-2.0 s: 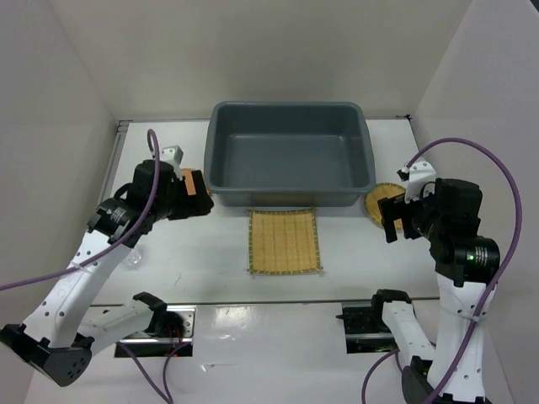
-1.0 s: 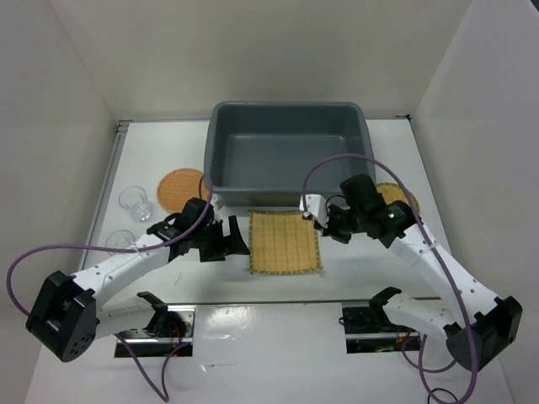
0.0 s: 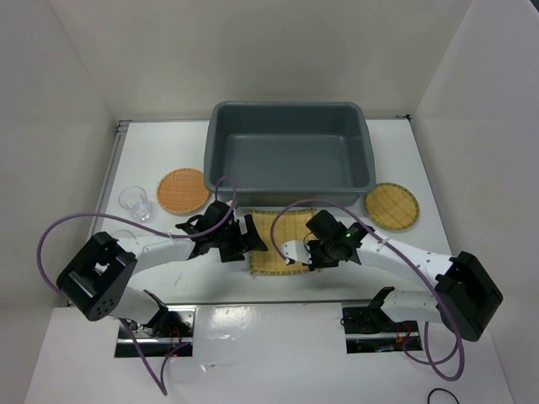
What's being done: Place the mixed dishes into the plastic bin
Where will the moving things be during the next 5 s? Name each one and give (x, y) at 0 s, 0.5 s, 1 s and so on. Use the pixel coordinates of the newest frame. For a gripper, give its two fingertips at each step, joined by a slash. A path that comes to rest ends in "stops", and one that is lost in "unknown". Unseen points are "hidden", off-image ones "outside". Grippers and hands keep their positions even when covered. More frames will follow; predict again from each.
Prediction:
square bamboo tray: (285, 242) (283, 240) (285, 239) (291, 242) (298, 246) (316, 171) (315, 149) (319, 146) (319, 156) stops
robot's left gripper: (245, 258)/(266, 249) (250, 254)/(271, 246) (252, 254)/(272, 245) (270, 254)/(272, 253) (276, 256)/(277, 256) (291, 180)/(291, 179) (294, 156)/(294, 155) (301, 155)/(301, 155) (296, 167)/(309, 153) (284, 156)/(303, 143) (235, 107)/(267, 104)
robot's right gripper: (318, 260)/(318, 260) (312, 253)/(312, 253) (311, 253)/(311, 253) (310, 251)/(310, 251) (309, 237)/(309, 237) (351, 202)/(384, 187) (356, 204)/(390, 191) (357, 203)/(391, 191) (356, 204)/(389, 192) (353, 205)/(386, 193) (393, 168)/(428, 164)

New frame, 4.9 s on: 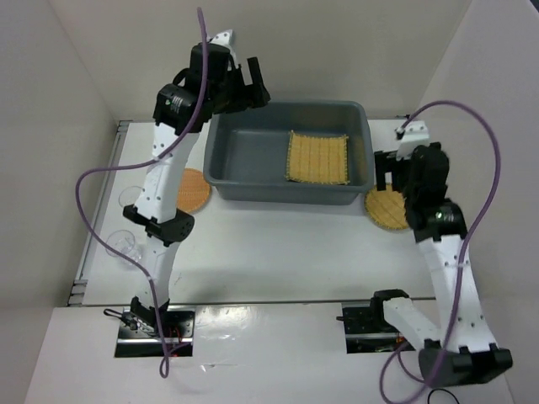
round yellow bamboo plate: (392, 206) (392, 206) (392, 206) (381, 202) (374, 201) (397, 139) (341, 138) (310, 152) (308, 156) (311, 158) (312, 159)
robot's left gripper: (240, 103)/(270, 98) (234, 152)/(266, 157) (195, 191)/(227, 187) (203, 198)/(234, 193) (205, 200)/(237, 195) (207, 205)/(237, 199) (202, 206)/(232, 199) (200, 216)/(228, 206) (202, 215)/(231, 205) (188, 204)/(218, 195) (191, 231)/(209, 210)
robot's right gripper: (383, 170)/(419, 165) (399, 208)/(423, 215) (392, 215)/(413, 226) (393, 212)/(400, 218) (389, 213)/(390, 214) (439, 165)/(441, 166) (343, 117)/(344, 116) (328, 145)/(329, 144) (322, 153)/(331, 151) (321, 150)/(339, 144) (343, 141)/(362, 130)

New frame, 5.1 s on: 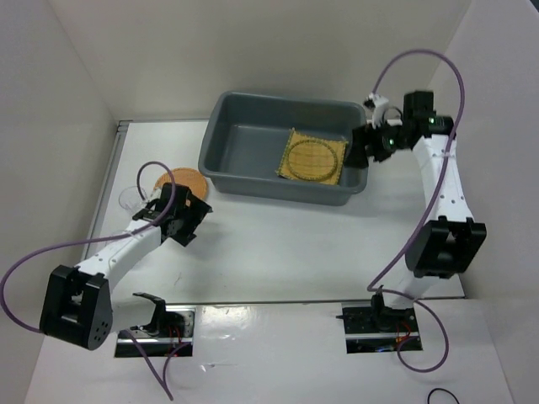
round orange woven plate: (181, 190) (181, 190) (181, 190) (181, 190) (180, 191) (174, 185) (154, 150) (192, 96) (262, 106) (303, 139) (318, 141)
robot's left gripper: (195, 233)/(209, 210) (190, 234)/(190, 209) (199, 213)/(193, 192) (205, 203)/(199, 186) (202, 200)/(202, 200) (196, 188)/(196, 188) (177, 156)/(177, 156) (207, 118)/(207, 118) (261, 128)/(261, 128) (295, 155)/(295, 155) (308, 154)/(308, 154)
robot's right gripper: (345, 165)/(364, 155) (351, 209)/(372, 204) (362, 206)/(383, 203) stops

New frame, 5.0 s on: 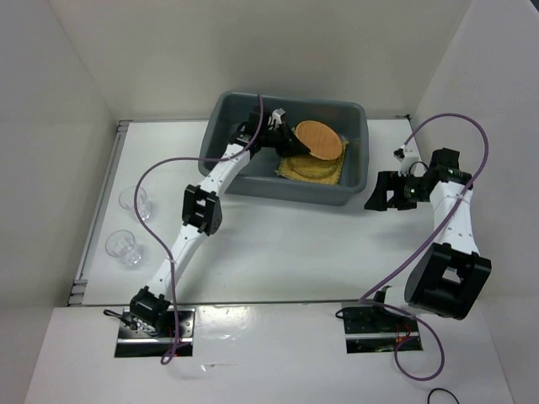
round orange woven plate: (318, 141) (317, 151) stops
clear plastic cup: (136, 204) (136, 204) hidden (136, 204) (136, 204) (142, 198) (208, 100) (231, 134) (253, 141) (264, 131) (264, 131)
robot's left gripper: (309, 153)/(310, 152) (301, 174)/(312, 161) (199, 125)/(226, 110) (137, 204)/(157, 186) (133, 204)/(153, 187) (147, 189)/(147, 189) (199, 69)/(199, 69) (244, 141)/(245, 141) (248, 137)/(262, 136) (221, 115)/(241, 112) (223, 134)/(245, 131)
robot's right gripper: (366, 206)/(386, 205) (366, 206)/(387, 205) (366, 206)/(386, 205) (365, 206)/(385, 205) (366, 206)/(386, 206) (365, 207)/(385, 206) (365, 207)/(385, 206) (364, 207)/(384, 206) (364, 207)/(384, 206) (364, 208)/(383, 206) (363, 197)/(382, 195)

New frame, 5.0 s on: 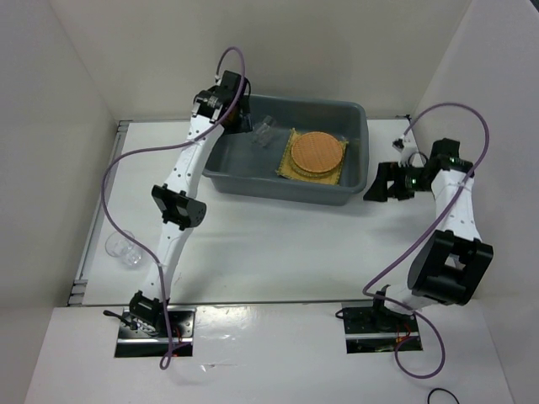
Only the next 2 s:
grey plastic bin: (284, 149) (285, 154) (289, 168) (295, 172) (299, 174)
square bamboo tray: (312, 158) (311, 160) (312, 170) (318, 174) (323, 178)
round yellow bamboo plate: (314, 157) (313, 158) (313, 168) (318, 172) (323, 176)
round orange woven plate: (317, 151) (316, 153) (314, 162) (320, 166) (324, 169)
clear plastic cup: (264, 131) hidden (258, 159) (263, 164) (266, 168)
robot's left gripper: (223, 134)/(245, 131) (241, 186)/(241, 186) (218, 202)/(218, 202) (226, 201)/(226, 201) (221, 197)/(221, 197)
robot's right gripper: (363, 197)/(382, 194) (329, 167)/(331, 166) (356, 178)/(356, 178) (375, 195)/(375, 195) (371, 181)/(385, 168)

